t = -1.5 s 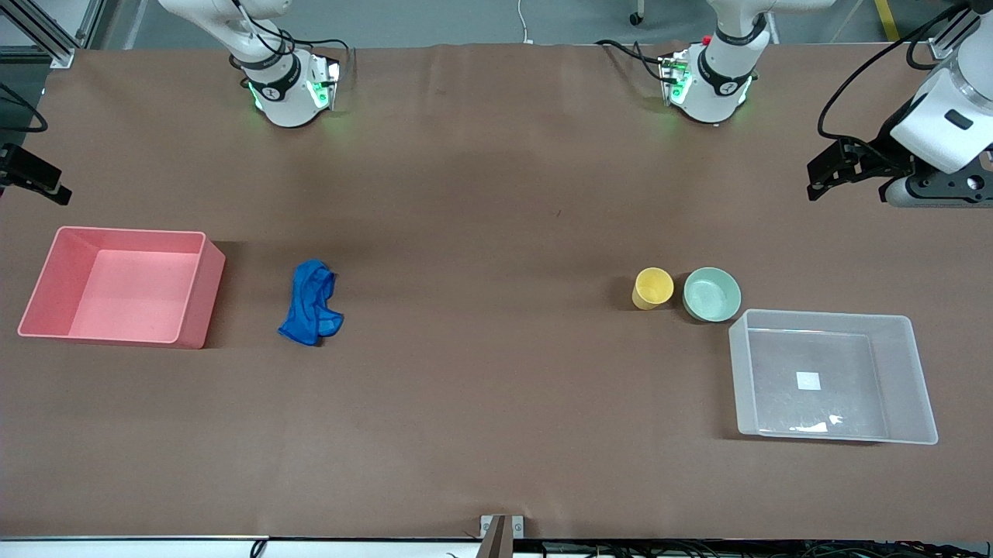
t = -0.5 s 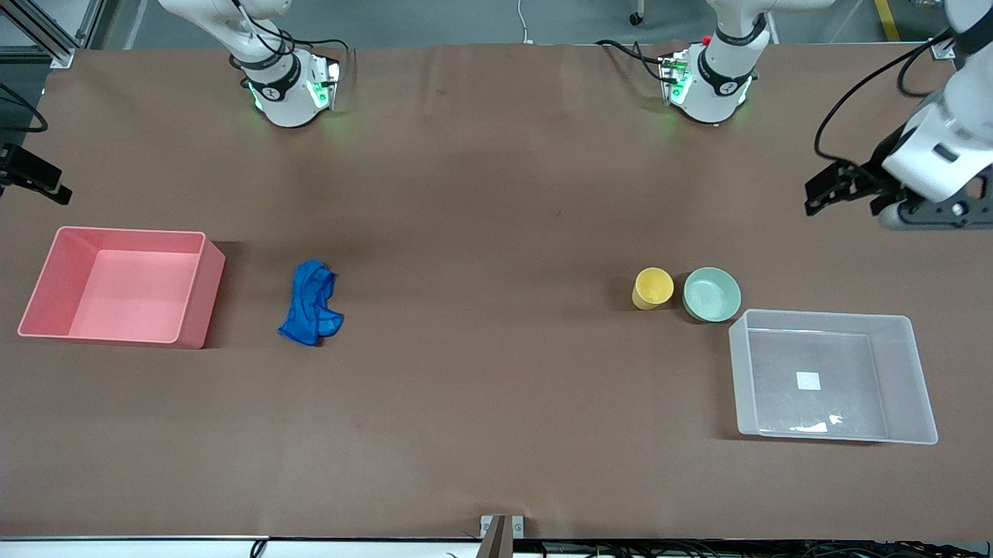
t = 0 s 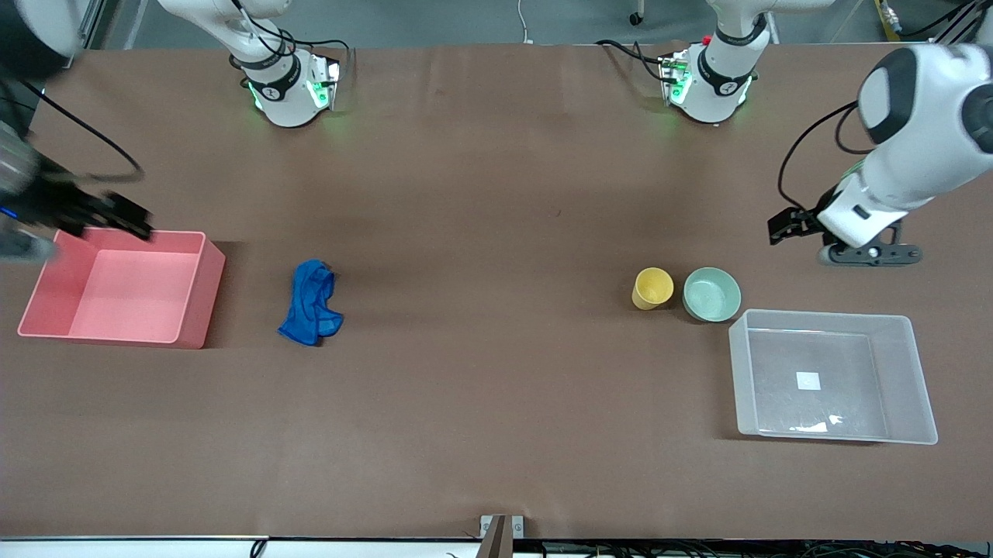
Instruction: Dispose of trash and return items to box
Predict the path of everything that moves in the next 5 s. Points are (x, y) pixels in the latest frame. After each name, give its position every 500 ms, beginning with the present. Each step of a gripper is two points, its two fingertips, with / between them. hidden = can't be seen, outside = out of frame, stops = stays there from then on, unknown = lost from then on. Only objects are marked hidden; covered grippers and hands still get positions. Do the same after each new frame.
blue cloth: (312, 304) (312, 304) (312, 304) (311, 304) (294, 302) (170, 290) (94, 281) (149, 281) (164, 287) stops
green bowl: (712, 293) (712, 293) (712, 293) (714, 292) (729, 289) (780, 323) (814, 353) (799, 375) stops
robot's left gripper: (772, 241)/(820, 241) (742, 263)/(784, 263) (723, 290)/(759, 286) (731, 292)/(744, 290) (750, 279)/(752, 279) (819, 288)/(821, 288) (845, 368)/(846, 368) (821, 383)/(824, 383) (834, 387)/(869, 391) (873, 322)/(935, 333) (793, 247)/(848, 253)
robot's right gripper: (93, 234)/(155, 236) (235, 306)/(280, 307) (279, 312)/(318, 310) (294, 310)/(315, 309) (289, 309)/(296, 309) (105, 286)/(113, 286) (86, 295)/(94, 294) (136, 285)/(148, 283) (97, 292)/(141, 292) (40, 247)/(93, 254) (6, 174)/(70, 181)

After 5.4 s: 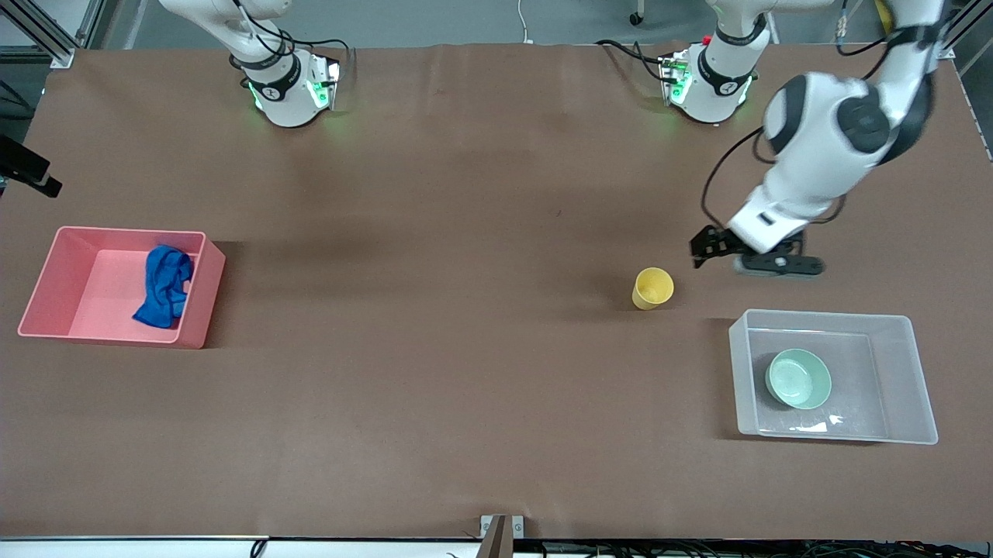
yellow cup: (653, 288) (652, 288) (652, 288) (666, 301) (760, 333) (813, 357) (808, 366) (807, 377) stops
robot's left gripper: (698, 264)/(745, 268) (654, 287)/(692, 293) (659, 296)/(673, 298) (677, 307)/(678, 307) (776, 337)/(778, 337) (832, 363)/(834, 363) (824, 371)/(825, 371) (815, 381)/(836, 384) (826, 349)/(876, 357) (820, 263)/(880, 267) (852, 208)/(920, 211)

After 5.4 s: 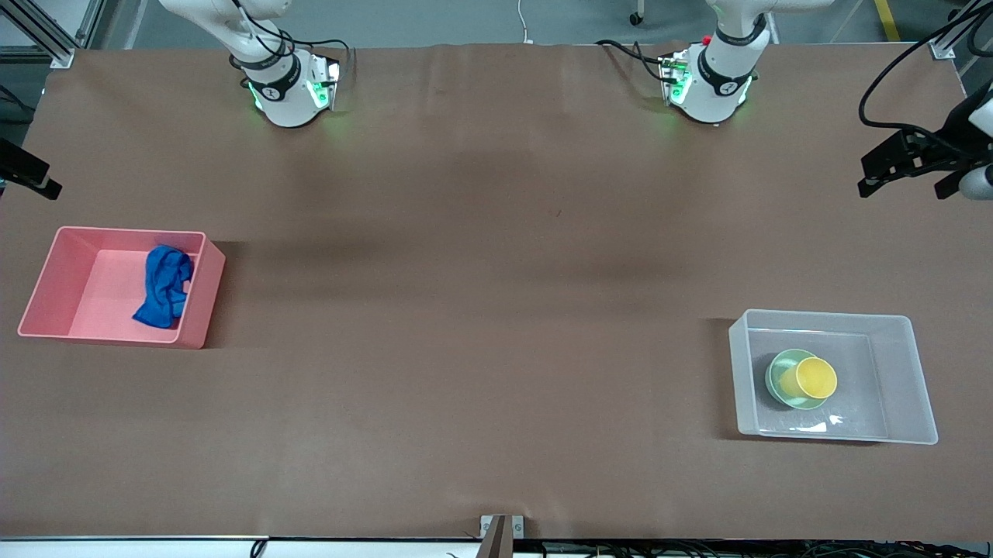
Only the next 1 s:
robot's left gripper: (863, 192)/(932, 193) (843, 185)/(912, 187) (836, 184)/(905, 188)

